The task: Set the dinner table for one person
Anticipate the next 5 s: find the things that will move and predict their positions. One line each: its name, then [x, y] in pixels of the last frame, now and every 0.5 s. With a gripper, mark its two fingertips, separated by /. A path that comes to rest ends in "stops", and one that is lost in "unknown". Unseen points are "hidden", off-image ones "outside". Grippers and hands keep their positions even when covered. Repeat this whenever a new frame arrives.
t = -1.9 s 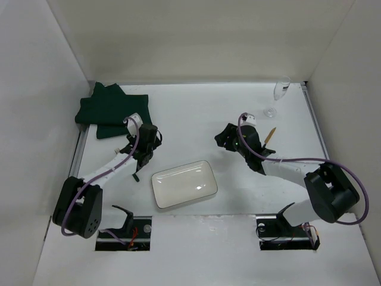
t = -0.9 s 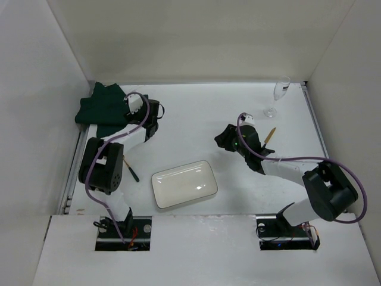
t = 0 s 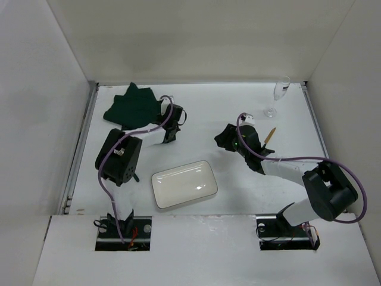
dark green cloth placemat: [136, 110] [143, 116] [144, 116] [146, 115] [164, 112] [165, 120] [165, 126] [166, 125] [176, 122] [180, 121] [180, 121]
left gripper: [159, 118]/[162, 116] [165, 110]/[168, 108] [173, 111]/[175, 109] [179, 110]/[182, 107] [186, 87]/[189, 84] [153, 114]/[161, 118] [133, 132]/[143, 141] [135, 135]/[143, 144] [144, 140]/[148, 146] [141, 136]/[148, 144] [137, 124]/[146, 135]
right gripper: [214, 139]/[227, 126] [215, 138]/[228, 125] [222, 136]/[236, 124] [226, 135]/[241, 123] [226, 135]/[243, 123] [218, 136]/[231, 121] [213, 140]/[222, 123] [217, 146]/[220, 141] [231, 141]/[234, 136] [236, 139]/[244, 130] [235, 142]/[247, 128]

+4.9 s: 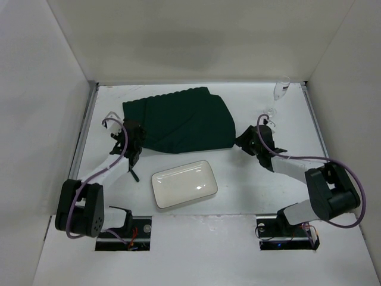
dark green cloth placemat: [180, 121] [180, 121] [186, 126] [189, 129] stops
left gripper: [136, 124]/[146, 135] [141, 128]/[146, 134] [145, 142]/[148, 146] [148, 138]/[154, 139] [151, 117]/[162, 115] [151, 109]/[163, 105] [152, 111]/[163, 107] [152, 113]/[161, 110] stops
right gripper: [235, 142]/[249, 127] [230, 142]/[236, 134] [238, 149]/[240, 144] [241, 150]/[246, 142] [237, 146]/[248, 132] [236, 145]/[248, 130] [234, 145]/[246, 131] [232, 147]/[244, 132] [231, 147]/[243, 133] stops

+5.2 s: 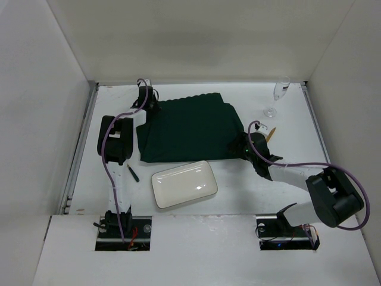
dark green cloth placemat: [189, 129] [188, 130] [173, 133] [169, 132] [169, 132] [176, 133] [189, 133] [191, 128] [192, 125] [192, 128] [193, 130]
left gripper: [155, 112]/[160, 110] [154, 110]/[158, 108] [128, 120]/[131, 118] [125, 119]/[129, 117] [134, 124]/[137, 125] [142, 128]/[145, 131] [149, 130]/[152, 133] [151, 122]/[154, 125] [152, 120]/[154, 122] [149, 123]/[156, 130] [146, 124]/[158, 138]
right gripper: [228, 147]/[240, 133] [228, 147]/[240, 133] [227, 147]/[239, 132] [224, 147]/[236, 130] [223, 145]/[229, 136] [230, 147]/[232, 142] [241, 152]/[244, 148] [240, 149]/[243, 145] [240, 148]/[243, 144] [230, 159]/[236, 150] [212, 173]/[223, 157]

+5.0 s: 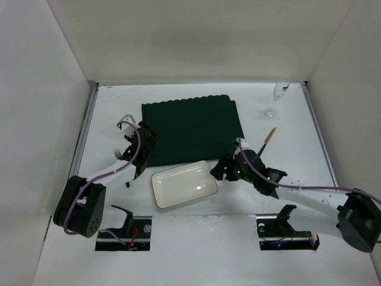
white rectangular plate: [184, 184] [184, 184] [179, 186] [186, 172] [191, 129] stops
left gripper: [146, 124]/[158, 138] [154, 145]/[163, 157] [148, 141]/[157, 153] [138, 131]/[151, 144] [143, 132]/[156, 146] [146, 134]/[159, 147] [147, 134]/[160, 148] [149, 135]/[161, 148] [158, 137]/[170, 147] [162, 137]/[173, 149] [163, 137]/[174, 150]
right gripper: [211, 173]/[223, 157] [206, 182]/[213, 166] [203, 183]/[207, 179] [210, 172]/[214, 168] [214, 134]/[217, 131] [213, 132]/[216, 129] [211, 130]/[215, 124] [221, 121]/[231, 105] [253, 85]/[260, 78] [275, 74]/[290, 80] [269, 78]/[288, 83]

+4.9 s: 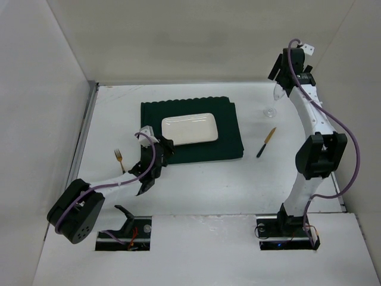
clear champagne glass: [277, 96] [277, 96] [277, 96] [277, 96] [270, 93] [235, 93] [228, 96] stops
right gripper: [269, 78]/[288, 82] [270, 79]/[286, 84] [271, 81]/[286, 85] [271, 81]/[285, 86] [266, 79]/[280, 84] [231, 84]/[244, 86] [223, 86]/[237, 89] [222, 85]/[237, 88] [221, 89]/[243, 91] [251, 113]/[263, 118] [258, 145]/[268, 149]

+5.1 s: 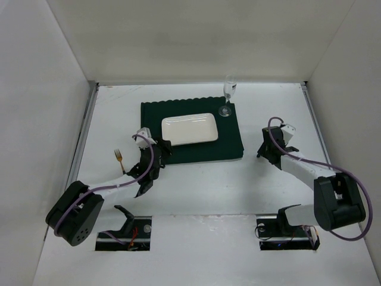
gold knife with dark handle: [266, 142] [266, 142] [244, 135] [227, 132] stops
gold fork with dark handle: [123, 168] [123, 168] [123, 168] [123, 168] [123, 168] [123, 168] [123, 168] [123, 168] [123, 168] [124, 166] [126, 155]
left gripper: [160, 138]/[171, 150] [151, 139]/[163, 150] [150, 139]/[162, 150] [149, 139]/[161, 150] [150, 140]/[161, 151] [147, 139]/[159, 151] [143, 137]/[156, 151] [118, 170]/[129, 172] [120, 171]/[129, 171] [123, 170]/[128, 169] [127, 160]/[132, 158]
right gripper: [258, 152]/[268, 156] [257, 152]/[262, 154] [243, 149]/[247, 150] [227, 146]/[230, 146] [226, 147]/[230, 148] [227, 142]/[233, 137] [230, 137]/[237, 121] [235, 140]/[247, 125] stops

